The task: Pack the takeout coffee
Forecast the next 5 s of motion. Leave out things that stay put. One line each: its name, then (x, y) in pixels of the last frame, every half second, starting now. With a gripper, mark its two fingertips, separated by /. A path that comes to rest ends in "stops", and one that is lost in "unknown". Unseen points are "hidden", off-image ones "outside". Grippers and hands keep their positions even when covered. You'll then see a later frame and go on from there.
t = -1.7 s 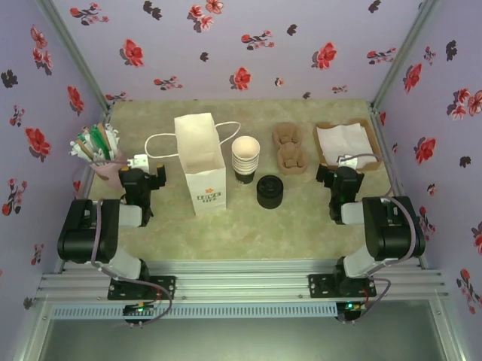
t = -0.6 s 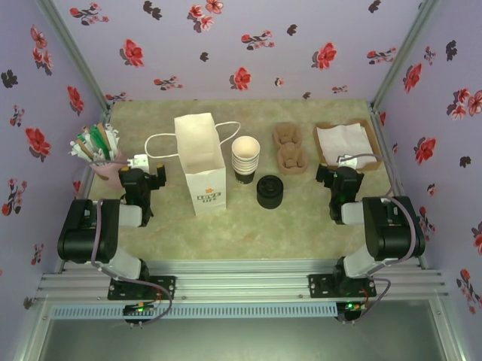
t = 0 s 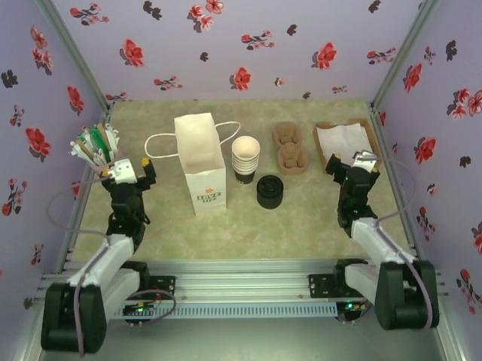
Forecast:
green paper cup: (246, 153) (246, 153) (246, 153) (246, 153) (246, 153) (246, 153) (246, 153) (246, 148) (253, 144) (269, 149) (276, 194)
robot's left gripper: (113, 167)/(143, 159) (123, 177)/(147, 167) (142, 189)/(162, 180) (144, 193)/(164, 181) (145, 192)/(165, 181) (145, 192)/(165, 181) (145, 192)/(165, 181) (145, 192)/(165, 181) (145, 192)/(165, 181) (141, 194)/(161, 181) (147, 208)/(167, 195)
robot's right gripper: (339, 156)/(366, 166) (342, 149)/(367, 164) (300, 154)/(318, 162) (261, 147)/(274, 149) (257, 148)/(267, 148) (257, 146)/(262, 147) (257, 148)/(260, 148) (258, 145)/(259, 145) (262, 134)/(263, 134) (286, 145)/(287, 145) (294, 193)/(294, 193)

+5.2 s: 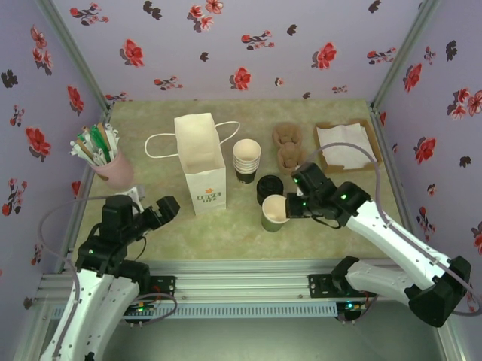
green paper cup: (275, 213) (261, 225) (255, 228) stops
robot's left gripper: (157, 213)/(176, 202) (179, 226)/(199, 218) (195, 227)/(216, 223) (204, 226)/(226, 225) (211, 226)/(234, 226) (209, 224)/(231, 225) (205, 224)/(227, 226) stops
robot's right gripper: (289, 207)/(290, 207) (274, 216)/(275, 216) (257, 217)/(265, 216) (262, 207)/(288, 203) (276, 184)/(306, 182) (262, 179)/(288, 174) (257, 181)/(278, 176) (259, 184)/(279, 179) stops

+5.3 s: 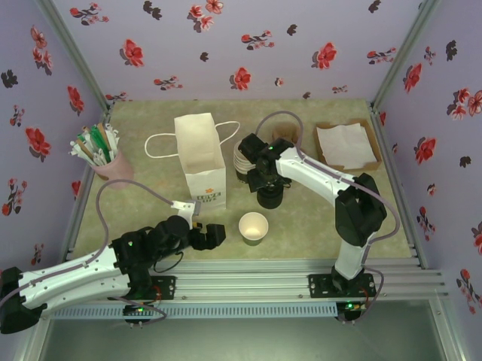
black cup lid: (270, 187) (270, 187) (270, 187) (270, 187) (270, 187) (270, 186) (270, 185) (269, 182) (267, 189) (261, 212) (257, 225)
robot's left gripper: (202, 225)/(224, 227) (202, 225)/(224, 227) (202, 224)/(224, 227) (202, 224)/(224, 227) (202, 224)/(224, 227) (202, 225)/(224, 227) (202, 225)/(224, 227) (201, 223)/(223, 227) (205, 224)/(222, 231) (208, 224)/(226, 237) (211, 219)/(230, 235)
robot's right gripper: (259, 186)/(280, 180) (256, 182)/(281, 177) (257, 186)/(281, 180) (260, 188)/(282, 183) (261, 188)/(281, 183) (262, 186)/(282, 182) (262, 185)/(282, 182) (263, 182)/(283, 179) (260, 192)/(281, 188) (256, 223)/(276, 216) (251, 230)/(271, 222)

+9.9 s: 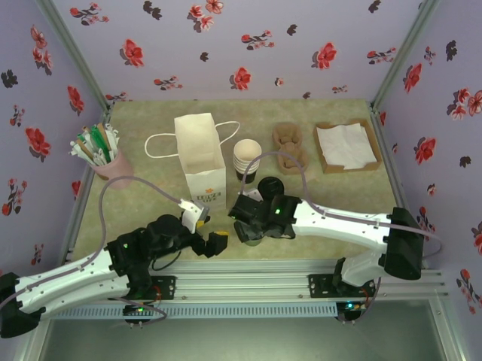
robot's left gripper: (210, 218)/(229, 233) (210, 218)/(229, 233) (210, 218)/(229, 233) (210, 218)/(229, 233) (210, 218)/(229, 233) (210, 218)/(230, 232) (210, 217)/(229, 232) (214, 217)/(225, 224) (231, 220)/(238, 225) (232, 221)/(243, 228) (233, 222)/(244, 228)
robot's right gripper: (245, 230)/(264, 221) (245, 231)/(265, 222) (245, 231)/(265, 222) (245, 230)/(265, 221) (244, 230)/(266, 221) (249, 231)/(273, 220) (248, 230)/(273, 218) (255, 225)/(277, 217) (277, 233)/(277, 233) (277, 236)/(278, 236) (276, 231)/(277, 231)

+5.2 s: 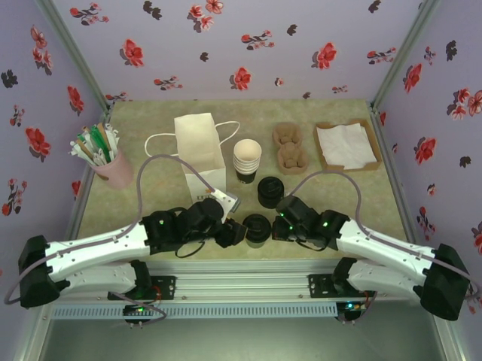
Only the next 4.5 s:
green paper cup: (257, 231) (254, 228) (255, 225) (257, 224) (256, 225) (255, 225) (254, 225) (250, 224) stops
black cup lid: (257, 228) (254, 225) (255, 222) (257, 221) (256, 222) (255, 222) (254, 222) (250, 221) stops
robot's left gripper: (234, 221)/(245, 228) (235, 222)/(247, 229) (237, 222)/(249, 229) (245, 218)/(252, 223) (250, 221)/(258, 225) (252, 221)/(259, 225) (253, 221)/(260, 225) (253, 220)/(260, 225) (250, 219)/(257, 223) (242, 212)/(250, 216)
robot's right gripper: (275, 229)/(276, 229) (270, 222)/(270, 222) (271, 212)/(273, 213) (281, 213)/(281, 213) (272, 223)/(272, 223) (270, 223)/(270, 223) (268, 224)/(268, 224) (264, 223)/(264, 224) (262, 223)/(262, 223) (267, 225)/(267, 225)

